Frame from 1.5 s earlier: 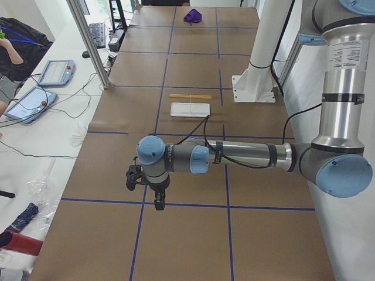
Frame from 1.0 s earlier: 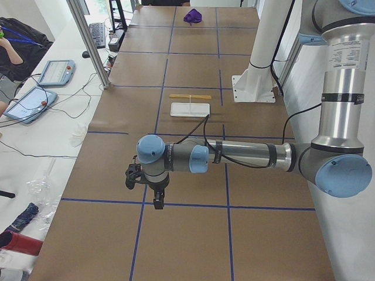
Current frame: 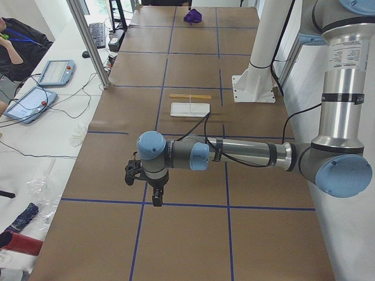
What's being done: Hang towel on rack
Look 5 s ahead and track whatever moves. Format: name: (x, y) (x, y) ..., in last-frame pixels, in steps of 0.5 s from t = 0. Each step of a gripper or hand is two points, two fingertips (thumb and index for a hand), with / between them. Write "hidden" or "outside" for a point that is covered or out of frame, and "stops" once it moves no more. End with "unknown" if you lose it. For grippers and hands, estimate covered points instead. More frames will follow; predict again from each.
purple towel: (192, 16) (192, 16) (192, 16) (187, 16) (172, 9) (156, 8) (148, 14) hidden hidden hidden hidden
robot's left gripper: (160, 202)/(162, 181) (159, 200)/(162, 180) (159, 199)/(162, 178) (157, 195)/(160, 174) (142, 180)/(150, 161) (130, 154)/(140, 137) (132, 124)/(136, 106) (142, 97)/(140, 79) (161, 74)/(157, 57) (171, 61)/(169, 45) (174, 60)/(172, 44)
robot's right gripper: (190, 12)/(190, 8) (194, 17)/(193, 12) (194, 19)/(194, 16) (191, 17)/(190, 16) (174, 6)/(174, 5) (157, 5)/(156, 4) (151, 17)/(151, 17) (161, 33)/(160, 32) (172, 48)/(172, 47) (181, 56)/(180, 56) (182, 58)/(181, 57)

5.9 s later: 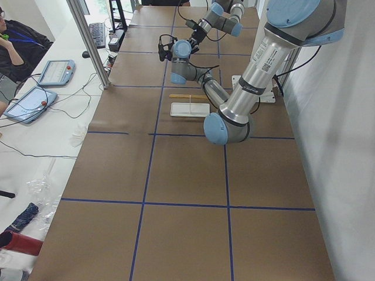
purple towel: hidden hidden hidden hidden (177, 78) (177, 74) (178, 70) (183, 72) (188, 75) (191, 83) (190, 96)
human hand: (4, 39)/(1, 36) (5, 37)/(1, 34) (6, 36)/(2, 33) (8, 35)/(4, 32) stops
robot's left gripper: (174, 60)/(173, 45) (176, 59)/(174, 46) (175, 54)/(175, 52) (175, 52)/(175, 52) (174, 52)/(174, 52) (171, 50)/(171, 49) (172, 44)/(172, 43) (175, 37)/(175, 36) (183, 44)/(183, 44) (184, 70)/(184, 70) (182, 100)/(182, 100)
robot's right gripper: (184, 58)/(183, 57) (184, 57)/(183, 57) (184, 57)/(184, 56) (187, 57)/(185, 55) (196, 53)/(189, 48) (203, 46)/(195, 40) (198, 34)/(192, 28) (189, 21)/(184, 15) (184, 13)/(180, 6) stops

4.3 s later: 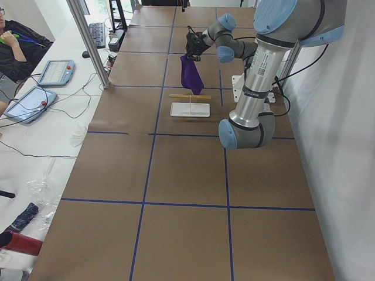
purple towel: (191, 76) (191, 91) (186, 99) (183, 101) (185, 100) (186, 102) stops
human hand: (11, 35)/(7, 31) (10, 35)/(6, 31) (11, 35)/(6, 32) (10, 35)/(4, 33) (8, 35)/(1, 36) stops
robot's left gripper: (184, 56)/(184, 55) (183, 86)/(183, 85) (181, 114)/(181, 113) (179, 112)/(179, 112) (179, 109)/(178, 107) (179, 108)/(176, 99) (164, 109)/(164, 98) (148, 125)/(153, 116) (132, 164)/(143, 151) (145, 195)/(154, 177) (152, 202)/(159, 182)
robot's right gripper: (184, 12)/(180, 6) (184, 12)/(180, 6) (184, 12)/(180, 6) (184, 12)/(180, 6) (184, 12)/(180, 6) (183, 12)/(180, 6) (184, 10)/(182, 4) (184, 10)/(182, 4) (184, 8)/(183, 3) (186, 6)/(186, 2) (188, 5)/(189, 1)

